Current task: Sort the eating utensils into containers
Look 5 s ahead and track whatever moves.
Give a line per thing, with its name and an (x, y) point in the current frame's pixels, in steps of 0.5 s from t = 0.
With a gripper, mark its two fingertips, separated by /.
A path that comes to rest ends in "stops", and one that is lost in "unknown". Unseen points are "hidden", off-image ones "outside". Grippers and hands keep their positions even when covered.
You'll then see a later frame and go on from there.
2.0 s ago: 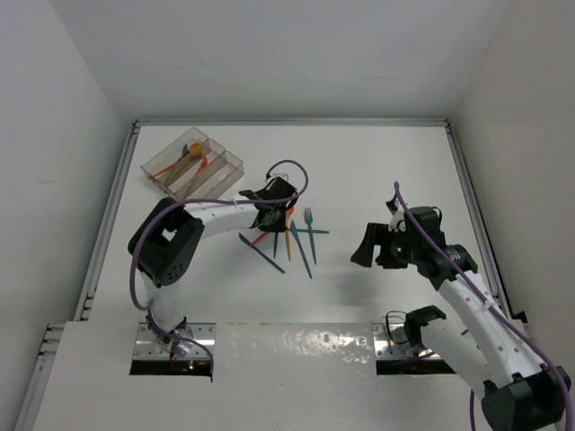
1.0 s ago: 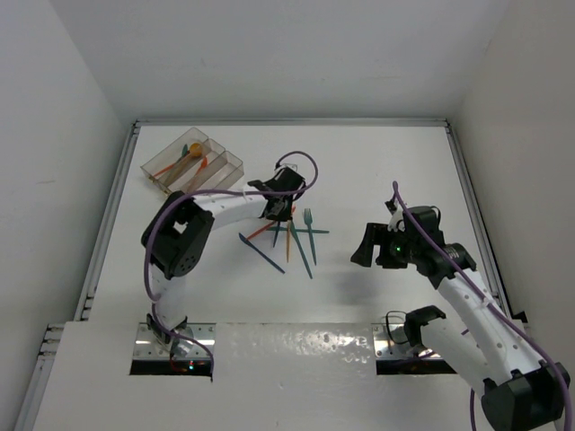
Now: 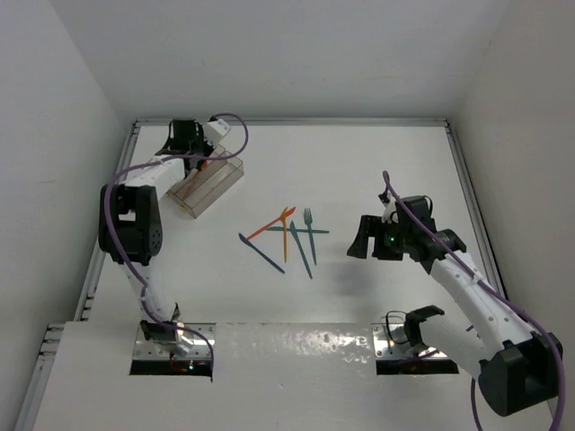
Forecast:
orange fork: (285, 234) (285, 234) (285, 234) (285, 234) (285, 234) (283, 233) (281, 218) hidden (192, 172) (193, 175) hidden
robot's left gripper: (198, 155)/(200, 156) (192, 157)/(200, 163) (245, 160)/(252, 161) (279, 214)/(286, 214) (278, 226)/(286, 226) (282, 223)/(287, 223) (283, 217)/(285, 217) (204, 139)/(206, 139) (193, 154)/(194, 155) (192, 149)/(199, 155) (251, 146)/(259, 147)

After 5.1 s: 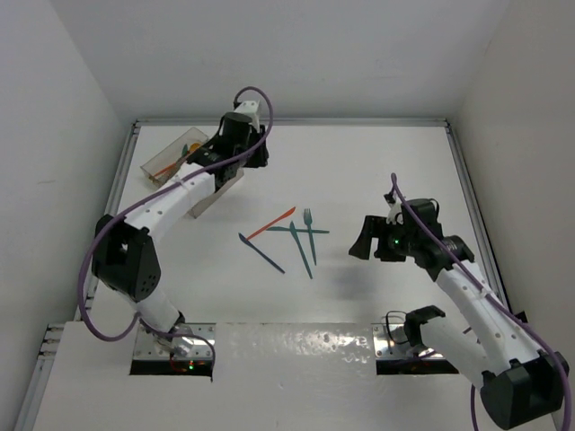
teal fork: (311, 236) (311, 236) (310, 235) (309, 233) (297, 209) (219, 152) (200, 166) (190, 173) hidden (190, 173) (190, 173)
robot's left gripper: (257, 153)/(265, 153) (315, 227)/(323, 227) (307, 228)/(316, 227) (305, 228)/(311, 227) (304, 218)/(306, 218) (213, 134)/(216, 135) (195, 151)/(196, 153) (190, 153)/(200, 160) (199, 152)/(207, 151) (249, 232)/(256, 228) (259, 258)/(266, 254)
robot's right gripper: (351, 251)/(374, 252) (353, 255)/(377, 256) (355, 261)/(378, 260) (355, 261)/(378, 260) (355, 261)/(379, 260) (353, 256)/(376, 256) (349, 254)/(373, 255) (349, 251)/(372, 252) (350, 250)/(373, 250) (350, 257)/(373, 257) (351, 262)/(373, 262)

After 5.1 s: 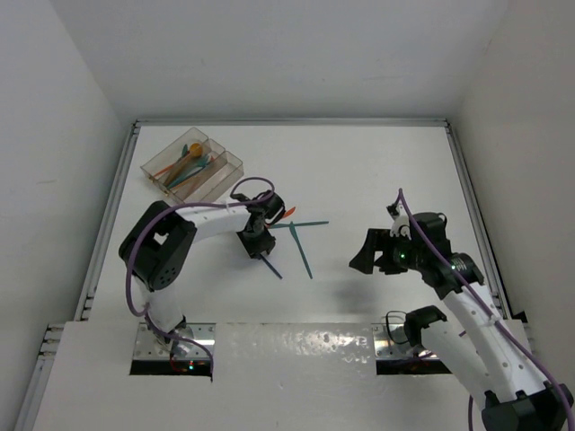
dark blue knife: (261, 257) (258, 266) (234, 261) (219, 188) hidden (203, 183) (205, 186) hidden (206, 187) stops
red-orange knife: (270, 224) (270, 224) (270, 224) (270, 224) (270, 224) (270, 224) (270, 224) (270, 224) (270, 224) (269, 223) (254, 206)
robot's left gripper: (260, 258)/(267, 254) (259, 265)/(261, 264) (233, 262)/(235, 261) (223, 180)/(225, 180) (202, 160)/(204, 161) (208, 176)/(212, 179) (216, 162)/(226, 170) (266, 199)/(274, 208) (258, 224)/(266, 233) (259, 229)/(263, 234) (252, 221)/(254, 222)

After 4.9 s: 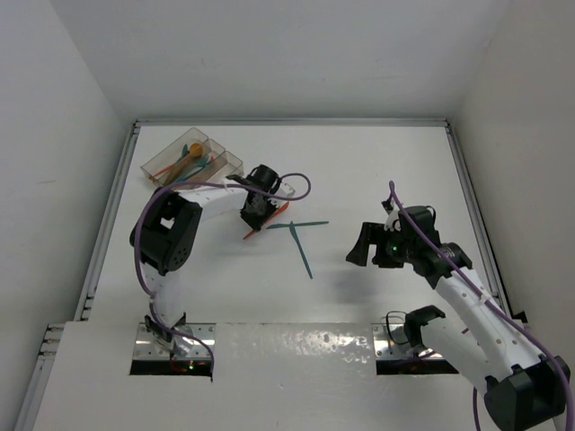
red-orange knife: (267, 221) (226, 175) (215, 177) (217, 188) stops
teal knife: (301, 250) (301, 250) (301, 250) (301, 250) (301, 250) (301, 250) (300, 249) (295, 247) (287, 238) hidden (207, 187)
robot's left gripper: (257, 229)/(258, 230) (225, 178)/(227, 179) (208, 172)/(209, 173) (203, 185)/(206, 187) (203, 178)/(214, 182) (282, 217)/(291, 218) (300, 261)/(310, 258) (307, 261)/(309, 261) (285, 252)/(287, 252) (218, 188)/(220, 188) (194, 173)/(196, 174)

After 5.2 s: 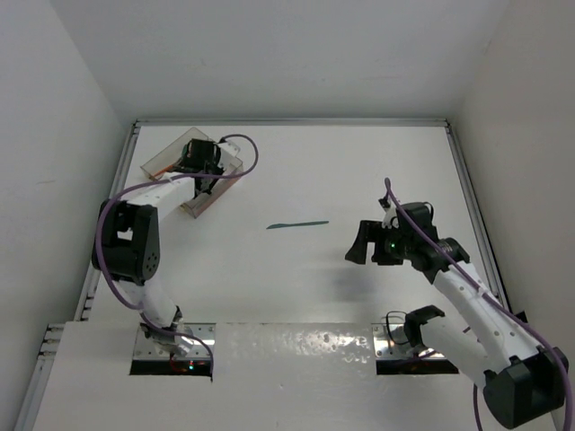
teal knife: (297, 224) (297, 224) (297, 224) (297, 225) (293, 230) (294, 231) (289, 219) (283, 213) (273, 203) (234, 174) (213, 178)
robot's left gripper: (203, 181)/(204, 182) (202, 182)/(209, 188) (201, 154)/(216, 155) (208, 187)/(224, 184) (210, 192)/(226, 188) (225, 203)/(239, 199) (257, 198)/(271, 194) (272, 205)/(284, 201) (285, 206)/(286, 206) (245, 164)/(246, 164) (209, 167)/(211, 168)
robot's right gripper: (347, 256)/(371, 256) (337, 232)/(361, 230) (320, 229)/(338, 215) (309, 229)/(320, 213) (305, 234)/(307, 229) (305, 243)/(305, 243) (291, 226)/(292, 226) (286, 222)/(287, 222) (283, 220)/(284, 220) (293, 225)/(310, 221) (317, 243)/(337, 235)

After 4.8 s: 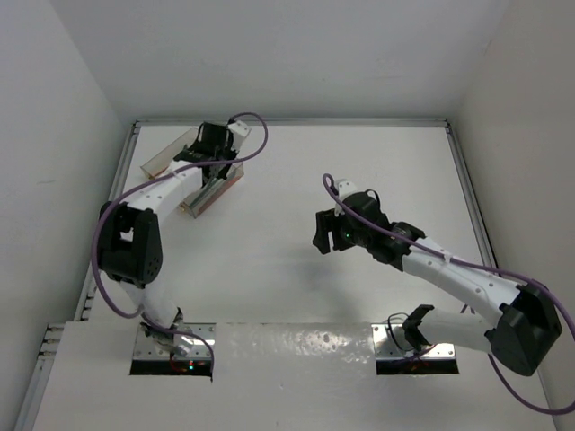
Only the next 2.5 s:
robot's left gripper: (219, 166)/(220, 167) (203, 166)/(207, 168) (201, 160)/(213, 165) (151, 173)/(188, 165) (134, 216)/(170, 200) (136, 222)/(169, 204)
robot's right gripper: (315, 240)/(334, 233) (321, 246)/(342, 236) (328, 244)/(357, 230) (371, 233)/(407, 228) (392, 241)/(430, 242) (395, 244)/(433, 246)

